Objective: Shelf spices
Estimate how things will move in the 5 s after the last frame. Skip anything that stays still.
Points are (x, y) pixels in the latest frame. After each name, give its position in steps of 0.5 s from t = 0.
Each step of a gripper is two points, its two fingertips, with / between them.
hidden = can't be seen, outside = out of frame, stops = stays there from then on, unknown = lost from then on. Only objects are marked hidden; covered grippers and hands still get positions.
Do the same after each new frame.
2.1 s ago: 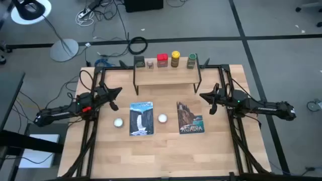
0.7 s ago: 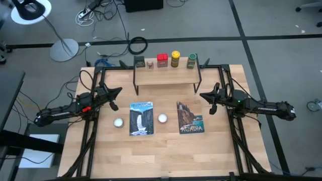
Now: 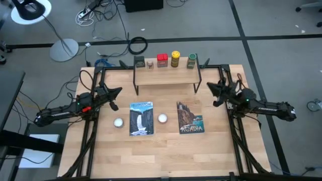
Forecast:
green-lidded spice jar: (191, 61) (191, 61) (191, 61) (191, 61) (191, 61) (191, 61) (191, 61) (191, 61) (191, 61) (191, 62) (186, 71)
robot's left gripper: (122, 88)/(122, 88) (121, 87)/(121, 87) (120, 88)/(120, 88) (117, 88)/(117, 88) (115, 83)/(115, 83) (133, 76)/(133, 76) (129, 63)/(130, 64) (129, 62)/(131, 65) (129, 63)/(131, 66) (129, 64)/(132, 67) (130, 67)/(132, 70)
robot's right gripper: (208, 82)/(208, 82) (213, 73)/(213, 72) (196, 59)/(196, 59) (191, 54)/(191, 54) (195, 50)/(195, 50) (198, 51)/(198, 51) (193, 65)/(196, 59) (189, 64)/(196, 54) (185, 64)/(192, 55) (187, 61)/(191, 55) (181, 74)/(184, 68)

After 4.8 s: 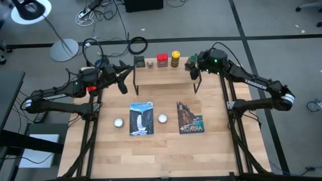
green-lidded spice jar: (191, 63) (180, 83) (169, 102) (166, 106) stops
robot's left gripper: (130, 66)/(132, 69) (130, 68)/(132, 71) (131, 69)/(133, 72) (131, 69)/(133, 72) (131, 69)/(133, 72) (131, 69)/(133, 72) (138, 71)/(140, 74) (142, 69)/(145, 73) stops
robot's right gripper: (184, 65)/(189, 59) (173, 93)/(175, 87) (163, 108)/(164, 102) (161, 108)/(161, 102) (160, 110)/(161, 102) (159, 101)/(160, 93) (176, 71)/(181, 63) (179, 64)/(184, 56) (175, 60)/(181, 52) (174, 58)/(180, 51) (170, 58)/(176, 52)

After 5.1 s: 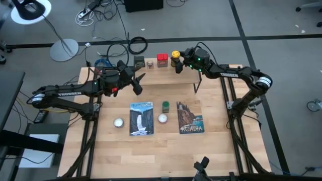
yellow-lidded spice jar: (175, 59) (173, 60) (172, 71) (163, 95) (155, 107) (155, 102) (158, 104) (169, 107) (173, 113) (172, 115) (172, 115)
robot's right gripper: (171, 58)/(175, 53) (170, 59)/(172, 54) (170, 72)/(172, 65) (158, 98)/(159, 91) (151, 107)/(152, 101) (152, 101)/(153, 95) (153, 107)/(153, 100) (168, 109)/(169, 101) (169, 114)/(170, 108) (169, 117)/(170, 111) (168, 117)/(170, 110)

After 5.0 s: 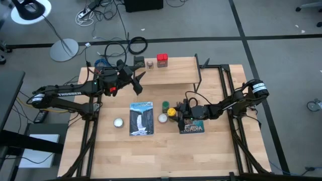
red-lidded spice tin: (163, 60) (163, 60) (163, 60) (163, 60) (163, 60) (163, 60) (163, 60) (163, 60) (162, 60) (160, 62) (159, 70)
robot's right gripper: (168, 117)/(170, 110) (168, 116)/(169, 108) (170, 96)/(173, 87) (169, 70)/(173, 62) (168, 62)/(171, 54) (168, 61)/(170, 53) (168, 59)/(170, 51) (167, 60)/(170, 52) (164, 62)/(167, 53) (160, 65)/(162, 58) (159, 64)/(160, 59)

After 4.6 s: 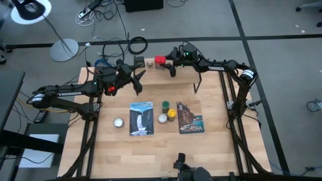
red-lidded spice tin: (160, 62) (159, 72) (159, 82) (157, 93) (153, 103) (149, 113) (146, 122) (147, 126) (148, 129) (147, 126) (146, 122)
robot's right gripper: (160, 64)/(161, 59) (159, 64)/(160, 58) (162, 78)/(162, 71) (157, 96)/(157, 89) (148, 112)/(147, 106) (146, 124)/(145, 118) (147, 128)/(146, 122) (151, 134)/(149, 128) (148, 132)/(147, 126) (147, 127)/(146, 120) (146, 124)/(146, 117)

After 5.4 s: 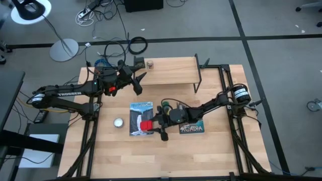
red-lidded spice tin: (147, 127) (153, 115) (159, 129) (158, 130) (153, 131) (147, 125) (163, 111) (179, 98) (189, 104) (190, 107) (191, 110)
robot's right gripper: (147, 130)/(146, 123) (154, 118)/(154, 111) (160, 132)/(160, 125) (159, 134)/(159, 127) (154, 134)/(154, 128) (147, 127)/(147, 120) (155, 108)/(155, 101) (178, 101)/(181, 95) (188, 107)/(192, 102) (188, 109)/(192, 104) (185, 109)/(189, 101)

